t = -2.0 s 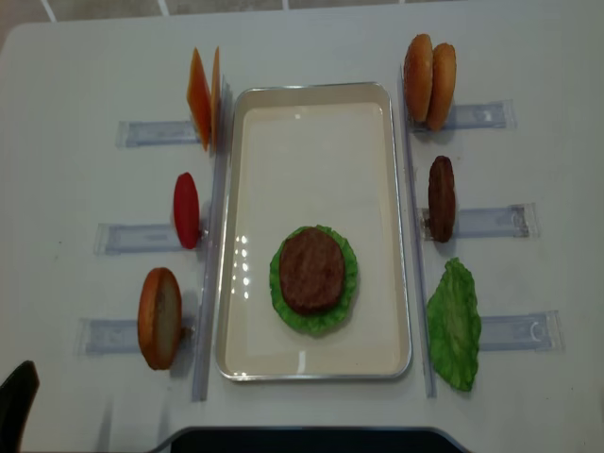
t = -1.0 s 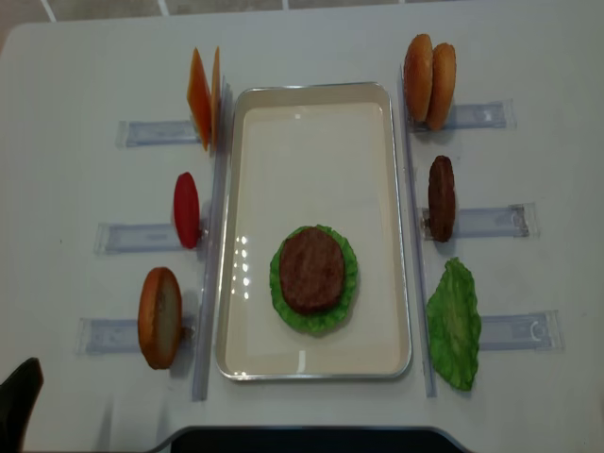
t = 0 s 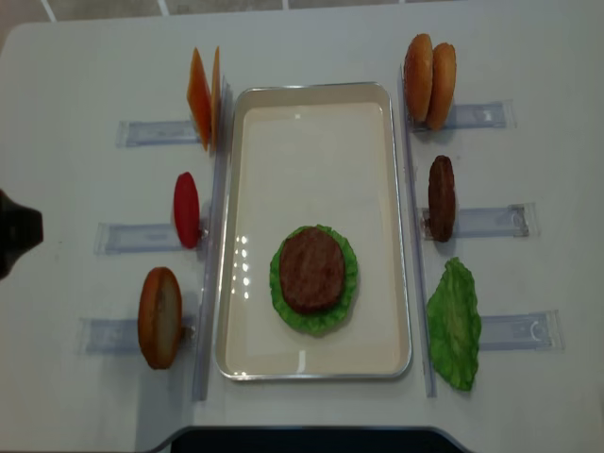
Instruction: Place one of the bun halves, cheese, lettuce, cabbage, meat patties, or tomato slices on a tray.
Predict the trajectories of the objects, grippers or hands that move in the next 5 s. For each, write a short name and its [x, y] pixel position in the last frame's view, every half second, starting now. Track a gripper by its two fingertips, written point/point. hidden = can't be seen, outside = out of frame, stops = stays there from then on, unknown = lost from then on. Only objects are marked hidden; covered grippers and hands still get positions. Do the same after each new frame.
black robot gripper: [36, 226]/[42, 239] [11, 154]/[65, 152] [29, 93]/[90, 87] [59, 53]/[113, 49] [86, 41]/[135, 38] [116, 44]/[164, 42] [157, 48]/[204, 48] [181, 52]/[228, 52] [190, 58]/[237, 56] [194, 65]/[240, 64] [197, 80]/[241, 80]

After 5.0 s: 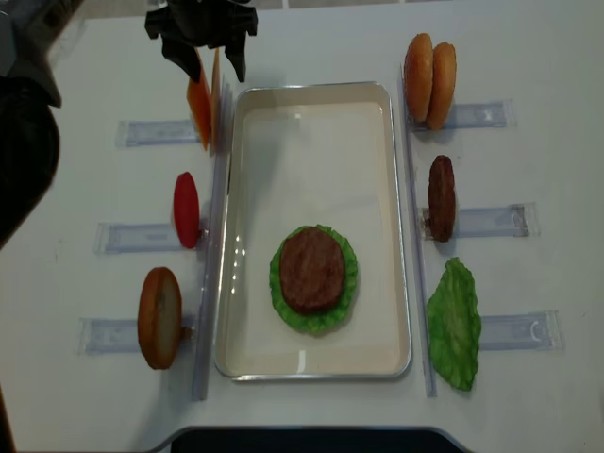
orange cheese slice: [215, 99] [215, 99] [214, 100] [212, 98] [212, 92] [213, 73] [215, 54] [225, 78] [238, 109] [267, 155] [297, 184]
black robot gripper: [197, 81]/[242, 81] [200, 91]/[238, 92] [206, 93]/[223, 94] [207, 88]/[217, 90] [206, 80]/[215, 83] [204, 61]/[213, 62] [203, 41]/[212, 42] [211, 68]/[220, 69] [224, 102]/[233, 102] [255, 151]/[263, 151] [282, 181]/[290, 180]

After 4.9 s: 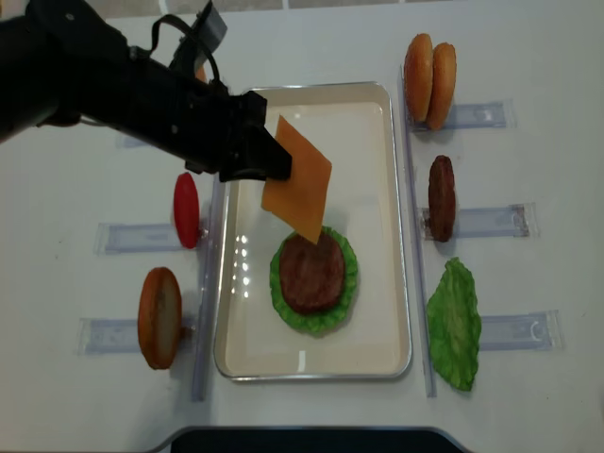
orange cheese slice: [296, 179] [302, 208] [307, 236] [310, 253] [311, 262] [307, 267] stops
black robot gripper: [281, 177]/[289, 176] [286, 203]/[295, 201] [291, 228]/[301, 227] [293, 244]/[303, 243] [290, 252]/[304, 250] [275, 255]/[312, 244] [258, 236]/[295, 225] [196, 189]/[242, 194] [154, 167]/[203, 174] [113, 147]/[164, 155] [70, 147]/[120, 147]

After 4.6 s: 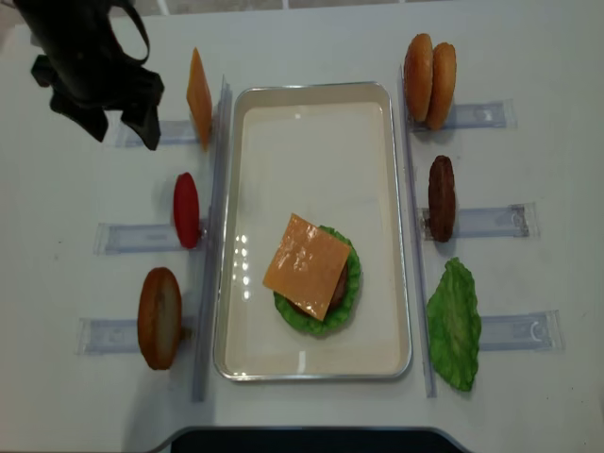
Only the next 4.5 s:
black robot gripper: [101, 142]/[153, 149] [58, 149]/[107, 146] [25, 175]/[73, 165] [24, 247]/[73, 235] [16, 262]/[65, 251] [30, 297]/[63, 293] [44, 332]/[61, 335] [48, 355]/[55, 358] [46, 363]/[53, 364] [49, 368]/[57, 369]

